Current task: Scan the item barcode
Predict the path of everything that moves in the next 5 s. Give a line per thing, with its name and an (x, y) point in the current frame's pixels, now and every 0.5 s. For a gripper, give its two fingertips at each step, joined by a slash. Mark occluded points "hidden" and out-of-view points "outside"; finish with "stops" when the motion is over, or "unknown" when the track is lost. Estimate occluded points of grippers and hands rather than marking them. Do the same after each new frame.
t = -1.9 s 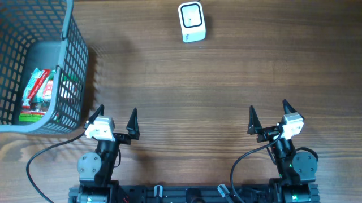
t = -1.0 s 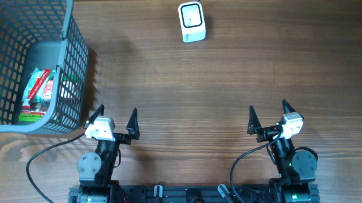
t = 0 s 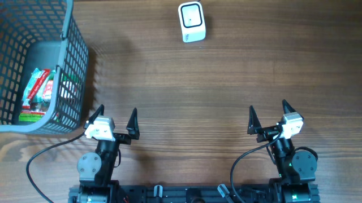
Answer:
green-lidded jar: (68, 88) (68, 88) hidden (68, 88) (68, 88) (67, 91) (53, 77) (35, 57) (17, 38) (107, 67) (197, 95)
small pink tissue pack: (50, 91) (50, 91) hidden (50, 91) (50, 91) hidden hidden hidden hidden hidden (180, 98)
left gripper: (102, 105)/(136, 108) (103, 105)/(136, 109) (86, 96)/(127, 99) (16, 48)/(39, 59) (19, 75)/(44, 72) (36, 90)/(57, 90) (28, 76)/(50, 78) (16, 57)/(38, 61) (3, 37)/(27, 43) (90, 65)/(117, 70) (176, 94)/(206, 97)

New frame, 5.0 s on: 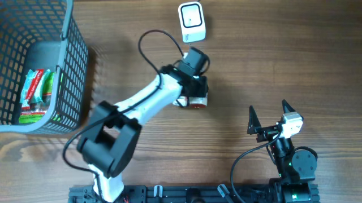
red stick sachet: (33, 89) (33, 89) (33, 89) (33, 89) (33, 89) (37, 89) (41, 89) stops
light teal packet: (34, 86) (34, 86) (34, 86) (34, 86) (35, 87) (39, 87) (43, 89) stops
left gripper: (176, 94)/(206, 97) (109, 77)/(131, 83) (41, 61)/(57, 69) (16, 72)/(34, 70) (27, 86)/(44, 80) (25, 86)/(38, 82) (32, 87)/(42, 82) (40, 89)/(50, 83) stops

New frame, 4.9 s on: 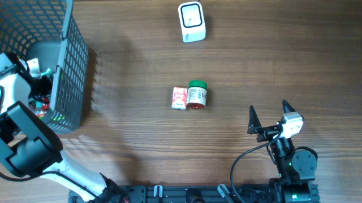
red stick sachet: (42, 90) (43, 90) (43, 89) (34, 54) (80, 49) hidden (166, 77) (173, 72) (182, 66) (186, 63) (186, 63)
light teal packet: (42, 87) (42, 86) (42, 85) hidden (109, 63) (138, 84) (146, 92) (147, 90) (147, 86) stops
green snack bag: (44, 98) (44, 97) (44, 96) (36, 57) (82, 52) (138, 96) (147, 104) (147, 102) (147, 99) stops
left gripper: (41, 90)/(51, 85) (41, 90)/(50, 85) (42, 89)/(50, 85) (24, 49)/(34, 52) (69, 43)/(77, 48) (132, 82)/(143, 84) (135, 88)/(162, 90) (131, 89)/(155, 90) (128, 90)/(144, 92) (152, 67)/(166, 69) (172, 73)/(186, 76)

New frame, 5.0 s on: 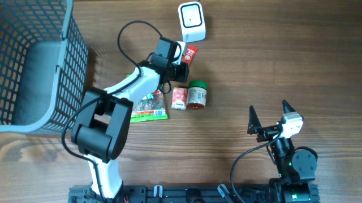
red stick sachet: (186, 63) (186, 63) (185, 65) (178, 62) (176, 67) (179, 78) (181, 80) (179, 89) (176, 101) (174, 113) (174, 120)
left gripper: (172, 73)/(186, 76) (174, 73)/(184, 75) (176, 75)/(183, 77) (170, 72)/(177, 75) (168, 71)/(177, 73) (172, 72)/(182, 75) (175, 79)/(184, 82) (176, 87)/(182, 91) (177, 95)/(180, 99) (177, 103)/(178, 107) (177, 97)/(175, 105)

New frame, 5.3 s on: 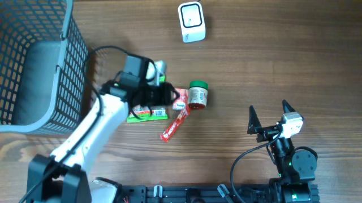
red stick sachet: (175, 124) (175, 127) (173, 125) (171, 123) (170, 121) stops
left gripper: (177, 92)/(174, 101) (172, 120)/(182, 125) (170, 119)/(180, 124) (168, 118)/(178, 123) (164, 113)/(173, 120) (147, 94)/(157, 105) (131, 75)/(141, 91) (127, 71)/(138, 89) stops
right gripper: (251, 105)/(284, 100) (251, 105)/(284, 100) (251, 105)/(284, 100) (251, 105)/(284, 100) (251, 105)/(284, 100) (251, 105)/(284, 100) (251, 105)/(284, 100) (255, 101)/(272, 90) (237, 86)/(246, 76) (198, 83)/(226, 87) (190, 92)/(214, 93)

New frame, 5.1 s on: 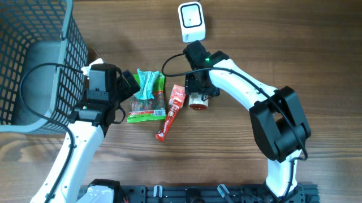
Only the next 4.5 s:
green-lidded jar: (199, 96) (199, 95) (213, 94) (224, 94) hidden hidden hidden (224, 97) stops
right gripper: (188, 94)/(212, 95) (189, 92)/(210, 92) (203, 92)/(224, 92) (214, 94)/(235, 93) (213, 96)/(238, 94) (212, 97)/(241, 94) (213, 97)/(239, 94) (213, 96)/(238, 94) (214, 97)/(236, 95) (214, 97)/(235, 95)

